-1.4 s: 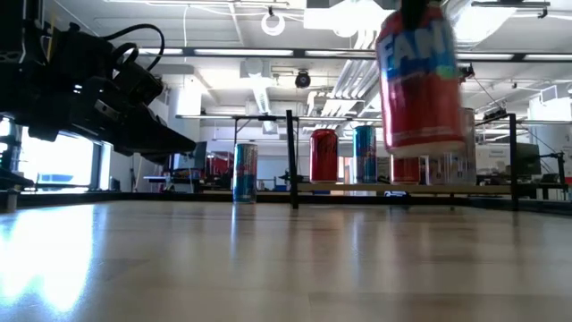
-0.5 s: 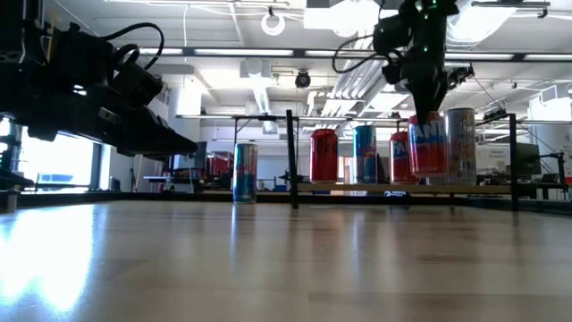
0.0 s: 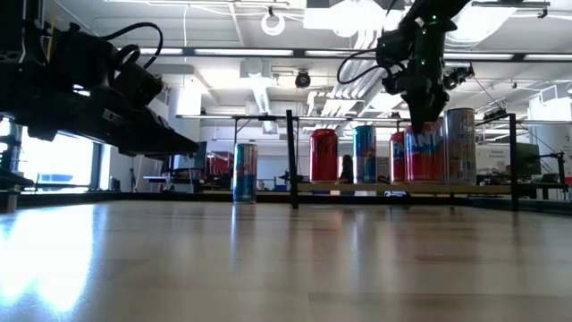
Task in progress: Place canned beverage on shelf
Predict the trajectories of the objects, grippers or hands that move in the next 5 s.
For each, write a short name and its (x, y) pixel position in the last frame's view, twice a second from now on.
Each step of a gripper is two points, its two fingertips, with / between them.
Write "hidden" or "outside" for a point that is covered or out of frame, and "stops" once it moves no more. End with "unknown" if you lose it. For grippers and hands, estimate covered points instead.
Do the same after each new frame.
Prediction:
robot's left gripper: (199, 150)/(199, 150) (199, 150)/(199, 150) (205, 144)/(205, 144) (205, 145)/(205, 145) (207, 143)/(207, 143) (233, 127)/(233, 127) (238, 106)/(238, 106) (239, 113)/(242, 111) (240, 136)/(252, 134) (240, 144)/(254, 143) (238, 144)/(252, 141)
robot's right gripper: (416, 133)/(424, 135) (415, 138)/(426, 138) (413, 137)/(422, 137) (415, 137)/(424, 136) (399, 101)/(410, 103) (371, 82)/(375, 85) (358, 104)/(359, 104) (354, 90)/(354, 90) stops

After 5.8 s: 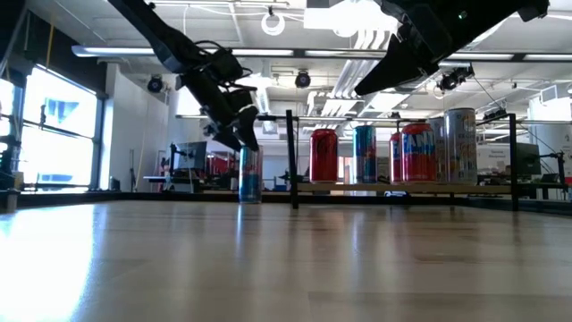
blue and silver Red Bull can: (250, 174) (250, 174) (245, 172) (222, 167) (220, 160) (233, 159) (233, 165) (235, 165) (238, 165) stops
robot's left gripper: (243, 151)/(257, 149) (249, 161)/(260, 161) (247, 161)/(256, 161) (224, 152)/(231, 148) (221, 145)/(227, 137) (230, 149)/(239, 140) (233, 149)/(241, 139) (234, 149)/(241, 138) (239, 140)/(246, 124) (223, 112)/(225, 95) (196, 140)/(201, 129)
robot's right gripper: (355, 91)/(355, 91) (355, 91)/(355, 91) (355, 91)/(355, 91) (346, 110)/(346, 110) (310, 136)/(310, 136) (301, 120)/(301, 120) (302, 123)/(302, 123) (303, 125)/(303, 125) (301, 128)/(301, 128) (267, 119)/(268, 120) (198, 146)/(199, 146)

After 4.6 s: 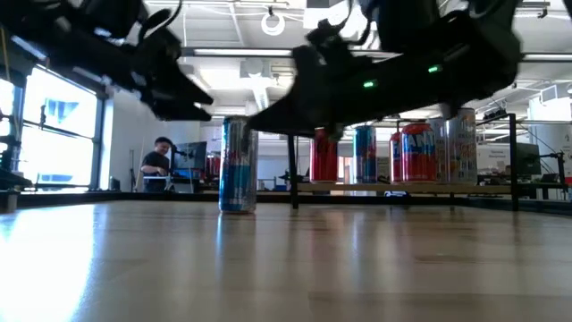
blue and silver Red Bull can: (239, 165) (243, 165) (246, 165) (248, 165) (250, 165) (250, 165) (250, 165) (257, 151) (332, 103) (364, 115) (373, 129)
robot's left gripper: (214, 116)/(215, 101) (197, 141)/(203, 130) (197, 151)/(203, 140) (199, 155)/(205, 143) (198, 161)/(204, 151) stops
robot's right gripper: (251, 124)/(253, 125) (207, 150)/(208, 150) (252, 161)/(252, 161) (250, 117)/(260, 121) (230, 125)/(258, 124) (238, 128)/(262, 126) (235, 131)/(255, 133) (231, 115)/(246, 119) (313, 70)/(326, 70) (354, 99)/(366, 95) (359, 100)/(369, 102)

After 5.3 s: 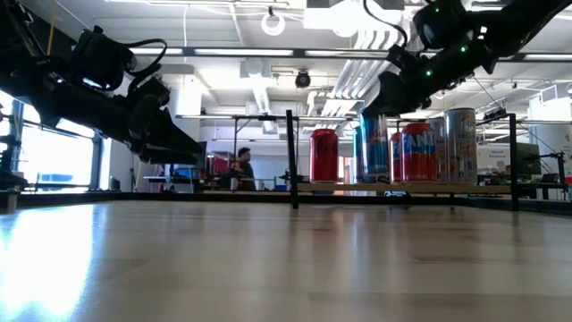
robot's left gripper: (199, 161)/(203, 152) (199, 161)/(203, 151) (199, 162)/(203, 151) (199, 162)/(203, 152) (199, 162)/(203, 152) (199, 159)/(201, 155) (187, 158)/(170, 154) (161, 141)/(130, 136) (152, 132)/(120, 125) (150, 132)/(120, 122) (151, 131)/(122, 118)
robot's right gripper: (363, 114)/(373, 115) (364, 115)/(372, 117) (365, 119)/(372, 121) (360, 126)/(369, 128) (361, 120)/(371, 123) (359, 81)/(363, 88) (331, 55)/(331, 56) (198, 29)/(208, 52) outside outside outside

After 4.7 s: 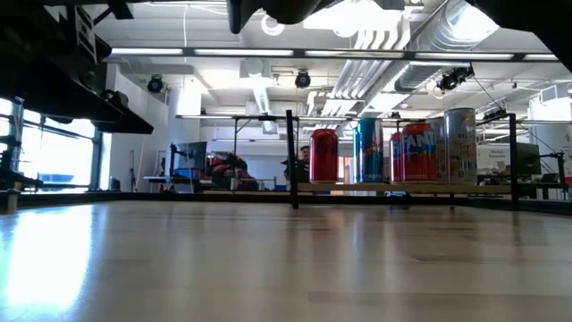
robot's left gripper: (151, 129)/(121, 119) (150, 131)/(122, 117) (152, 128)/(125, 111) (152, 127)/(125, 109) (147, 128)/(114, 105) (133, 90)/(127, 86) (55, 7)/(55, 7) outside outside outside outside
robot's right gripper: outside outside outside outside outside outside (227, 100)/(227, 100) (257, 99)/(257, 99) stops

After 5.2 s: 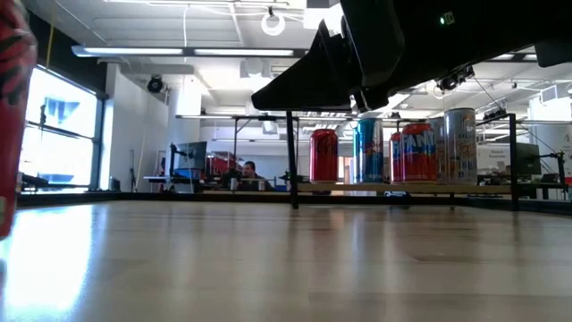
red Coca-Cola Zero can: (4, 109) (13, 118) (13, 118) (13, 118) (11, 116) (9, 114) (31, 89) (97, 61) (186, 83) (275, 105) (330, 125)
robot's left gripper: outside outside outside outside outside outside (1, 142)/(1, 142) (1, 141)/(1, 141) outside stops
robot's right gripper: (255, 101)/(255, 101) (195, 49)/(202, 61) outside/(94, 5) outside outside outside outside outside (198, 44)/(210, 68) (319, 54)/(319, 66) (328, 89)/(327, 96)

